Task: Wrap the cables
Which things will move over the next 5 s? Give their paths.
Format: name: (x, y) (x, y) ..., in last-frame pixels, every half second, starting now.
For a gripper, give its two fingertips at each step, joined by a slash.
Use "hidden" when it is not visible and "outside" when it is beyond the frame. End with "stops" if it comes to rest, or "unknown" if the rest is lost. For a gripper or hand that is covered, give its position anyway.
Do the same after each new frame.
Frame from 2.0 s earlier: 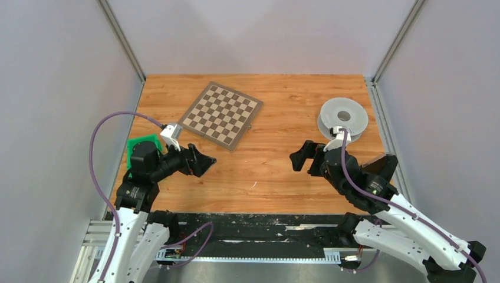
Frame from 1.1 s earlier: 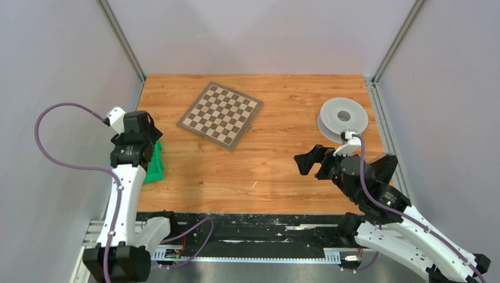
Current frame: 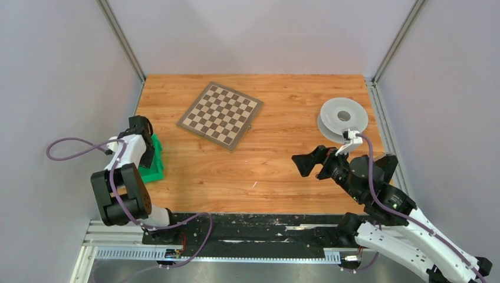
thin red wire: (147, 159) hidden hidden hidden (153, 131) (173, 82) (202, 116) (193, 81) (191, 65) (228, 136) (225, 147)
robot's left gripper: (145, 168)/(147, 161) (148, 172)/(150, 163) (148, 162)/(148, 162) (143, 154)/(143, 154) (127, 115)/(127, 115) (174, 74)/(174, 74) (210, 113)/(210, 113) (178, 69)/(178, 69) (178, 49)/(178, 49) (195, 101)/(195, 101) (201, 134)/(201, 134)
robot's right gripper: (293, 157)/(313, 155) (297, 156)/(316, 152) (296, 157)/(316, 151) (294, 157)/(314, 152) (292, 150)/(313, 147) (290, 131)/(316, 131) (309, 127)/(328, 123) (307, 124)/(328, 121) (306, 118)/(328, 115) (308, 123)/(329, 119) (316, 131)/(327, 125)

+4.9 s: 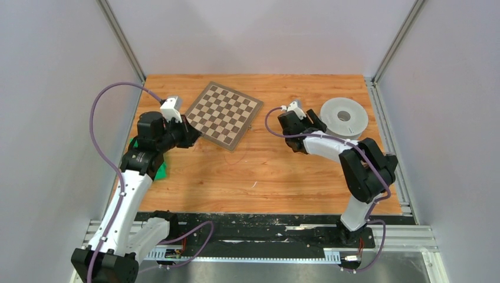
grey cable spool: (343, 120) (343, 120) (344, 119) (336, 114) (314, 119) (287, 135) (269, 144) (266, 145) (264, 147) stops
robot's right gripper: (315, 131)/(326, 125) (323, 127)/(331, 121) (330, 124)/(335, 120) (338, 115)/(338, 115) (315, 115)/(315, 115) (285, 141)/(285, 141) (281, 139)/(287, 141) (273, 136)/(278, 136) (269, 136)/(276, 136) (267, 129)/(278, 130) (255, 116)/(270, 108)

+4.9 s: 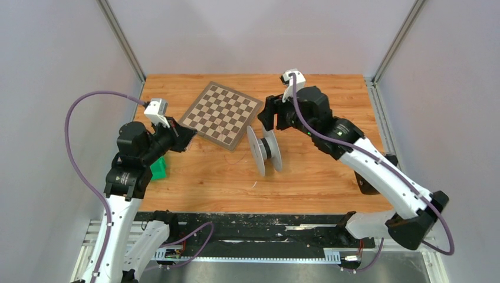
grey cable spool: (264, 149) (266, 152) (268, 156) (270, 162) (273, 169) (277, 179) (281, 189) (285, 200) (289, 209) stops
thin red wire: (225, 146) (229, 148) (230, 142) (261, 91) (275, 60) (277, 91) (277, 110) (273, 110) (270, 114) (266, 118) (262, 130)
robot's left gripper: (197, 131)/(197, 131) (202, 127)/(202, 127) (202, 126)/(202, 126) (197, 107)/(197, 107) (231, 94)/(231, 94) (255, 106)/(255, 106) (260, 101)/(260, 101) (263, 99)/(263, 99) (263, 94)/(263, 94) (261, 95)/(262, 95) (240, 87)/(254, 86)
robot's right gripper: (260, 116)/(275, 110) (227, 149)/(236, 128) (225, 131)/(229, 126) (285, 63)/(288, 62) (320, 47)/(324, 45) (302, 114)/(320, 107) (286, 133)/(300, 122) (263, 128)/(275, 115) (259, 123)/(266, 116) (263, 119)/(263, 119) (263, 137)/(263, 136)

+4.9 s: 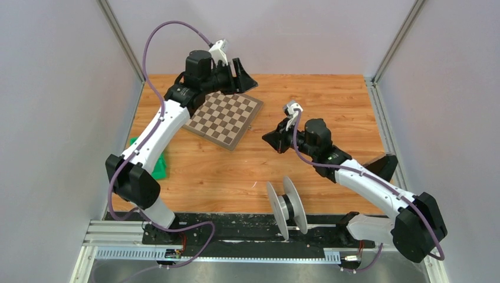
thin red wire: (263, 129) (260, 135) (259, 139) (259, 139) (260, 142) (260, 146) (262, 149) (265, 153) (274, 150) (291, 134) (301, 137)
robot's left gripper: (244, 85)/(257, 84) (235, 114)/(247, 117) (253, 123)/(259, 124) (256, 128)/(262, 129) (263, 134)/(263, 134) (255, 137)/(255, 137) (253, 138)/(253, 138) (254, 137)/(254, 137) (256, 127)/(258, 130) (254, 143)/(264, 149) (254, 165)/(269, 165)
robot's right gripper: (263, 136)/(263, 136) (258, 135)/(258, 135) (257, 140)/(257, 140) (257, 140)/(257, 140) (257, 141)/(257, 141) (260, 141)/(268, 129) (260, 135)/(265, 124) (258, 132)/(259, 131) (264, 130)/(264, 130) (293, 110)/(294, 110) (306, 117)/(307, 117)

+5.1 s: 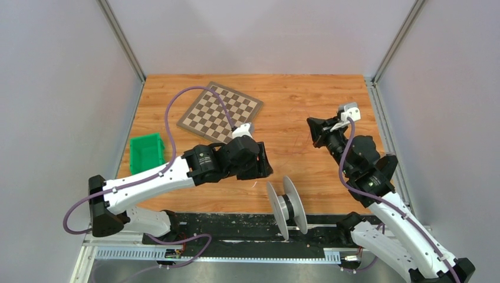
grey cable spool: (287, 207) (287, 207) (271, 182) (252, 163) stops
thin red wire: (303, 138) (304, 138) (302, 138) (297, 143) (294, 142) (287, 136) stops
robot's left gripper: (257, 173)/(272, 171) (270, 191)/(277, 190) (262, 166)/(262, 166) (243, 150)/(243, 150) (240, 142)/(248, 149) (224, 136)/(236, 143) (225, 147)/(238, 156) (229, 145)/(241, 154) (232, 144)/(244, 153) stops
robot's right gripper: (308, 118)/(309, 118) (312, 118)/(312, 118) (310, 119)/(310, 119) (301, 130)/(301, 130) (293, 134)/(293, 134) (259, 152)/(259, 151) stops

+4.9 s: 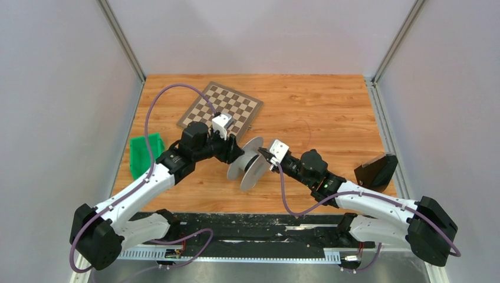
grey cable spool: (252, 163) (252, 163) (250, 163) (250, 163) (252, 166) (252, 166) (240, 156) (229, 149) (229, 155) (231, 160) (220, 163)
thin red wire: (289, 133) (289, 133) (289, 133) (289, 133) (289, 133) (288, 136) (283, 142) (279, 145) (268, 152) (255, 155) (253, 151)
robot's left gripper: (235, 146)/(244, 152) (237, 145)/(247, 152) (239, 147)/(246, 152) (243, 150)/(243, 150) (244, 152)/(244, 152) (245, 158)/(245, 158) (233, 154)/(233, 154) (210, 136)/(210, 136) (211, 145)/(211, 145) (214, 149)/(214, 149) (204, 152)/(204, 152)
robot's right gripper: (258, 149)/(259, 149) (258, 149)/(259, 149) (258, 149)/(259, 149) (258, 148)/(259, 146) (258, 151)/(262, 146) (265, 155)/(271, 148) (276, 158)/(284, 149) (266, 172)/(275, 156) (254, 168)/(265, 150) (255, 161)/(257, 158) (286, 140)/(286, 139)

